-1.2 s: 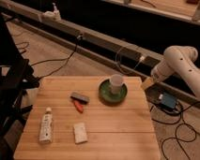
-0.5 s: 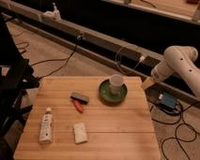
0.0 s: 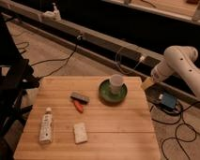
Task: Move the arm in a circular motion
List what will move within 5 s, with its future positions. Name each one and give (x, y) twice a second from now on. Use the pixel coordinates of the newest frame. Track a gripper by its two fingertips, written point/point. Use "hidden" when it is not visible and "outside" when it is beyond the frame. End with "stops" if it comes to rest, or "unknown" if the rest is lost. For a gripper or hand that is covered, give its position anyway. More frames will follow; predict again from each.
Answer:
robot's right gripper: (143, 89)/(154, 80) (144, 88)/(152, 81) (146, 80)/(147, 79) (123, 70)/(124, 69) (107, 84)/(107, 83) (123, 98)/(123, 97) (137, 81)/(138, 80) (114, 73)/(114, 72) (106, 93)/(106, 92) (128, 95)/(129, 93) (131, 78)/(132, 77)

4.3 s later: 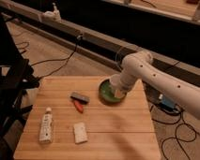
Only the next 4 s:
robot's right gripper: (118, 97)/(118, 96) (134, 84)/(135, 83) (119, 75)/(119, 74) (110, 94)/(110, 93) (132, 99)/(132, 98) (135, 80)/(136, 79) (114, 75)/(114, 74) (110, 95)/(110, 94) (130, 94)/(130, 93)

